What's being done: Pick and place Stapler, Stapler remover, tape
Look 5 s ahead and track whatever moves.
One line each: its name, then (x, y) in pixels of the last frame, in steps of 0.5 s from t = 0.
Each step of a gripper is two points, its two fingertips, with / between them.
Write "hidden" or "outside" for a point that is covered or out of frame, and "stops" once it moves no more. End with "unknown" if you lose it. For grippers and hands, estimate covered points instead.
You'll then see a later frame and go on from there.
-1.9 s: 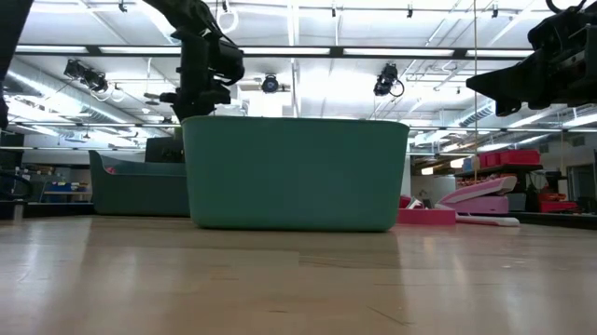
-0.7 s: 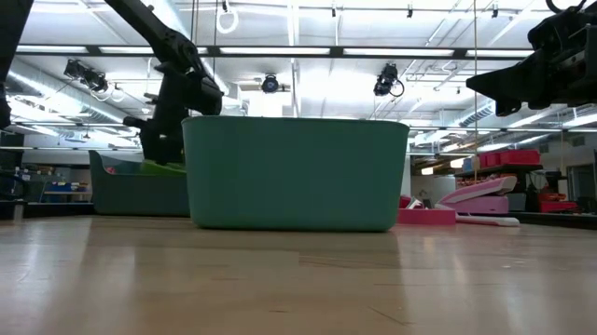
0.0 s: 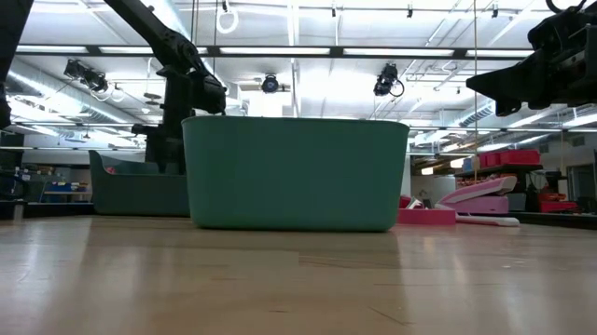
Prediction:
robot's left gripper: (163, 173)/(180, 175) (169, 167)/(189, 170) (201, 150)/(219, 147) (230, 143)/(244, 137) (241, 135)/(250, 130) (259, 117)/(262, 112) (276, 99)/(278, 95) (282, 84)/(283, 81) (277, 89)/(277, 88) (266, 69)/(266, 68) (215, 82)/(215, 82)

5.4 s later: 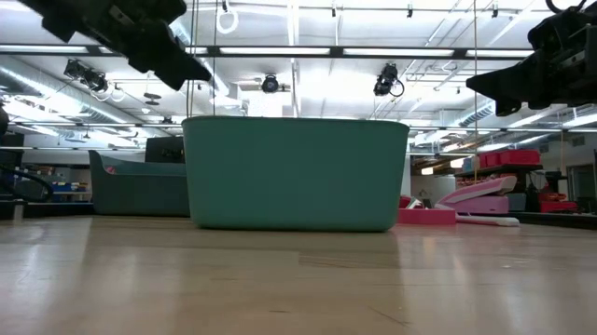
robot's left gripper: (207, 75)/(207, 75) (187, 62)/(187, 62) (173, 47)/(173, 47) (160, 43)/(160, 43) (152, 45)/(151, 45) (145, 68)/(145, 68) (145, 77)/(145, 77) (148, 78)/(148, 78) (158, 92)/(158, 91) stops

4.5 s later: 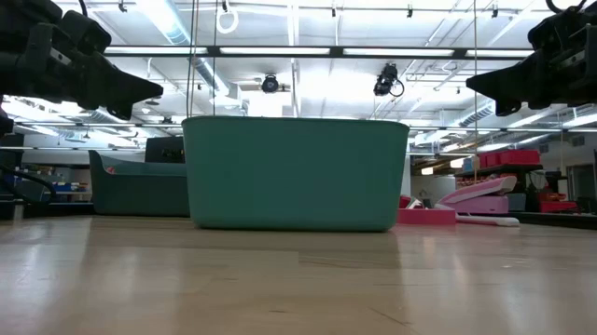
robot's left gripper: (158, 90)/(158, 90) (158, 90)/(158, 90) (155, 76)/(155, 76) (147, 64)/(147, 64) stops
robot's right gripper: (467, 85)/(466, 86) (467, 85)/(466, 86) (467, 85)/(466, 86) (467, 85)/(466, 86) (467, 85)/(466, 86) (462, 89)/(462, 89) (463, 54)/(463, 54) (476, 18)/(476, 19) outside outside outside

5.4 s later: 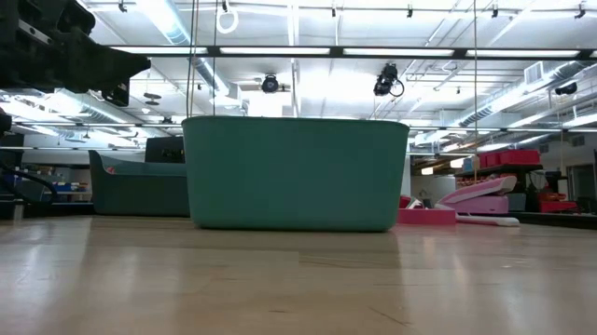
robot's right gripper: outside outside (424, 23)/(424, 24) (416, 46)/(417, 46) (408, 60)/(409, 61) (402, 78)/(402, 79) (398, 113)/(399, 114) (401, 141)/(401, 141) (427, 167)/(424, 166) (427, 193)/(416, 185) (424, 197)/(413, 189)

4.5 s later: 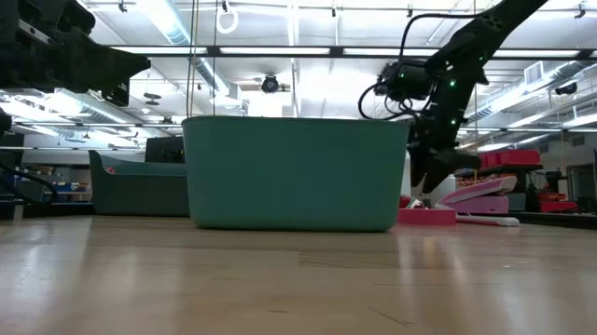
teal staple remover: (410, 207) (410, 207) (410, 207) (410, 207) (410, 207) (410, 207) (405, 207) (403, 206) (398, 197) hidden hidden
robot's right gripper: (427, 193)/(416, 185) (424, 197)/(413, 189) (425, 198)/(413, 191) (418, 196)/(406, 190) (420, 201)/(411, 196) (419, 201)/(413, 198) (417, 200)/(416, 199) (415, 200)/(414, 200) (411, 193)/(411, 193) (405, 171)/(405, 171) (401, 164)/(401, 164)

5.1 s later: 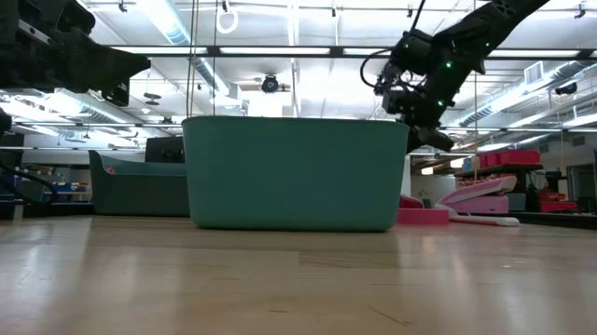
teal staple remover: hidden (353, 114) (337, 98) (323, 87) (310, 106) hidden hidden hidden hidden hidden hidden
robot's right gripper: (396, 158)/(396, 158) (369, 120)/(369, 120) (348, 98)/(348, 98) (335, 91)/(335, 91) (322, 112)/(322, 112) (320, 151)/(320, 151) (325, 154)/(325, 154) (326, 154)/(327, 154) (324, 154)/(328, 153) (330, 141)/(335, 141) (357, 138)/(360, 137)

